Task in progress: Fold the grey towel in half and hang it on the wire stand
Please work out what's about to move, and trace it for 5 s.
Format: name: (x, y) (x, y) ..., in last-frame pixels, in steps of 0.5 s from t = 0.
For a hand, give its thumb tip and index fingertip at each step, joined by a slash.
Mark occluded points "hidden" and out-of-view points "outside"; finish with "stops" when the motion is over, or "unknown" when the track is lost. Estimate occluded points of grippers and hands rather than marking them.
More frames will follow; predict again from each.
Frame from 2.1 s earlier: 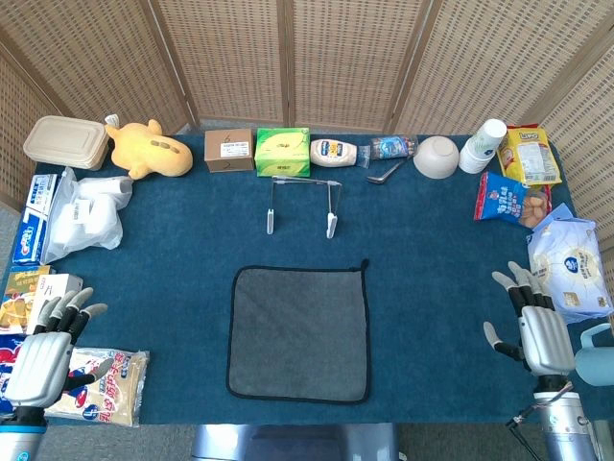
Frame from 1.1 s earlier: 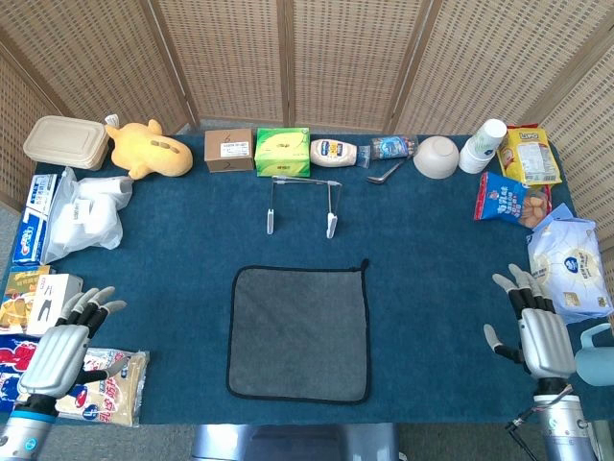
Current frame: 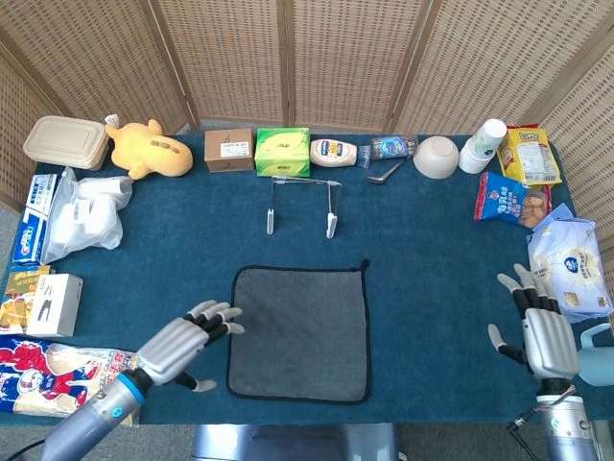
left robot hand: (215, 383)/(244, 330) (253, 403)/(292, 350) (278, 411)/(319, 359) (292, 414)/(331, 362) (295, 408)/(333, 355) (300, 402)/(337, 348) (303, 402)/(340, 348) (307, 395)/(341, 347) (305, 386)/(332, 347) (301, 380)/(322, 349) (302, 376)/(316, 355)
right robot hand: (490, 325)/(499, 276) (499, 327)/(507, 278) (507, 329)/(516, 280) (511, 330)/(522, 281) stops

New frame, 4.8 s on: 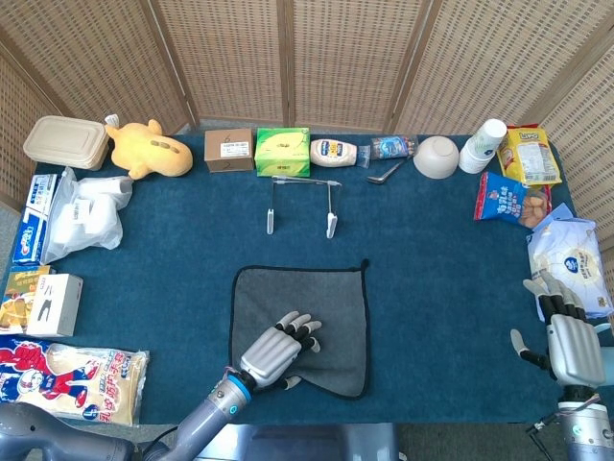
grey and blue towel: (299, 327) (299, 326) (299, 326) (299, 323) (299, 313) (299, 306) (299, 303) stops
left robot hand: (300, 378)/(318, 351) (303, 373)/(313, 359) (305, 368)/(308, 359) (303, 357)/(305, 349) (302, 329)/(305, 321) (311, 308)/(315, 296) (317, 303)/(321, 292) (315, 298)/(318, 286) (312, 292)/(315, 281) (312, 292)/(323, 272) (309, 290)/(323, 253)
right robot hand: (513, 329)/(524, 280) (513, 328)/(523, 280) (511, 328)/(521, 280) (513, 328)/(523, 280) (514, 328)/(525, 280) (520, 330)/(531, 283) (526, 332)/(538, 283) (528, 332)/(540, 284) (529, 331)/(541, 284) (530, 331)/(542, 284) (526, 329)/(537, 282)

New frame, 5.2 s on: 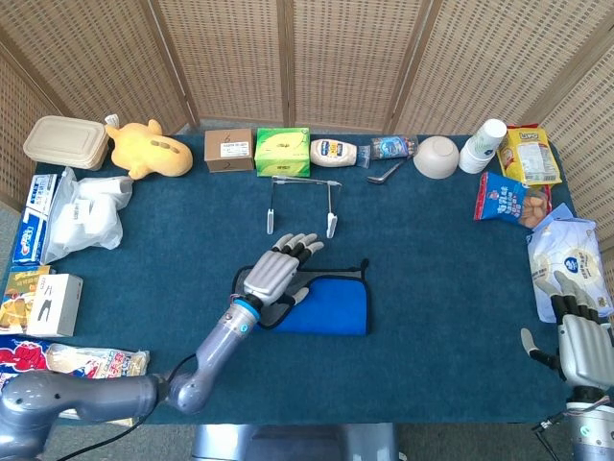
left robot hand: (308, 289)/(323, 245) (265, 314)/(283, 277) (251, 327)/(270, 295) (257, 326)/(273, 300) (259, 323)/(272, 301) (257, 323)/(270, 301) (257, 324)/(270, 301) (264, 321)/(266, 312) (264, 305)/(260, 301) (257, 293)/(251, 290) (247, 285)/(241, 283)
right robot hand: (524, 328)/(535, 281) (505, 324)/(515, 276) (502, 323)/(511, 275) (510, 325)/(520, 277) (514, 326)/(525, 278) (516, 326)/(526, 278) (516, 326)/(528, 278) (521, 326)/(533, 279) stops

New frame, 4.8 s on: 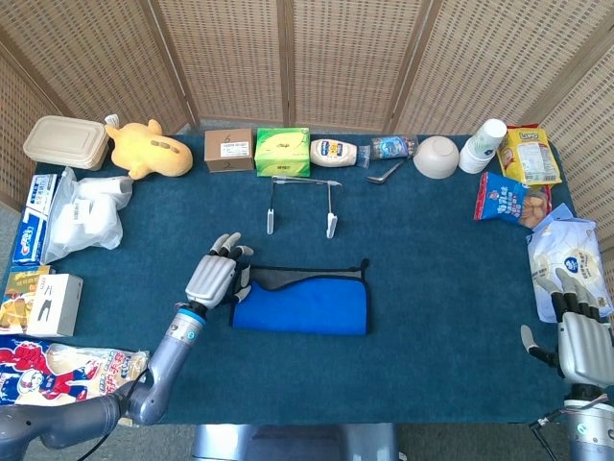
left robot hand: (249, 287)/(244, 285) (244, 284)/(239, 282) (243, 287)/(240, 275) (249, 289)/(254, 237) (258, 297)/(265, 247) (252, 309)/(261, 279) (222, 313)/(229, 286) (187, 311)/(190, 281) (170, 314)/(171, 285) stops
right robot hand: (524, 326)/(536, 279) (524, 326)/(537, 279) (526, 327)/(540, 280) (527, 327)/(541, 280) (525, 326)/(538, 279) (515, 324)/(527, 276) (480, 315)/(485, 263) (411, 310)/(402, 254) (365, 311)/(345, 258) (363, 310)/(342, 259) (358, 303)/(337, 254)

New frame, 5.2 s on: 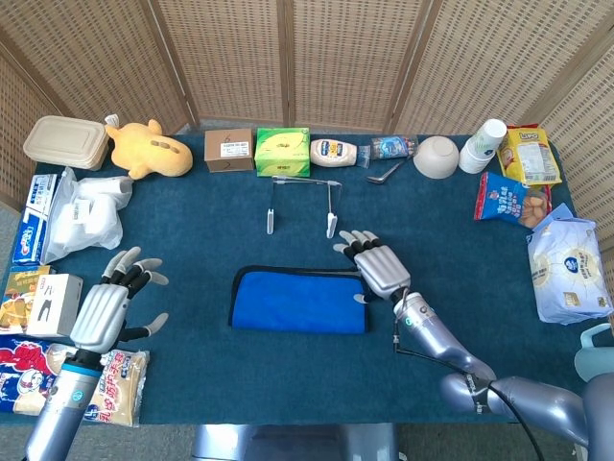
right robot hand: (354, 297)/(334, 248) (351, 300)/(334, 262) (349, 305)/(345, 290) (353, 305)/(347, 287) (358, 299)/(345, 271) (359, 294)/(347, 262) (360, 287)/(347, 254) (358, 291)/(343, 256) (358, 286)/(344, 249) (359, 282)/(344, 245) (365, 281)/(350, 241)

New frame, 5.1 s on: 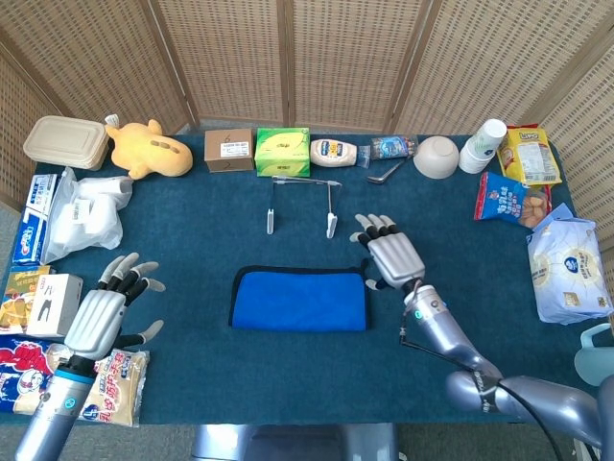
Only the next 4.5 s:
left robot hand: (162, 321)/(164, 289) (151, 314)/(158, 284) (165, 308)/(186, 267) (192, 305)/(221, 267) (207, 303)/(235, 271) (217, 301)/(243, 274) (224, 299)/(252, 274) (231, 299)/(261, 274) (232, 301)/(264, 275) (248, 298)/(274, 278)
right robot hand: (366, 281)/(351, 240) (406, 281)/(396, 234) (427, 287)/(421, 238) (440, 288)/(437, 238) (448, 289)/(448, 239) (455, 289)/(456, 239) (458, 289)/(460, 238) (461, 288)/(465, 237) (466, 287)/(470, 235) (469, 286)/(474, 235)

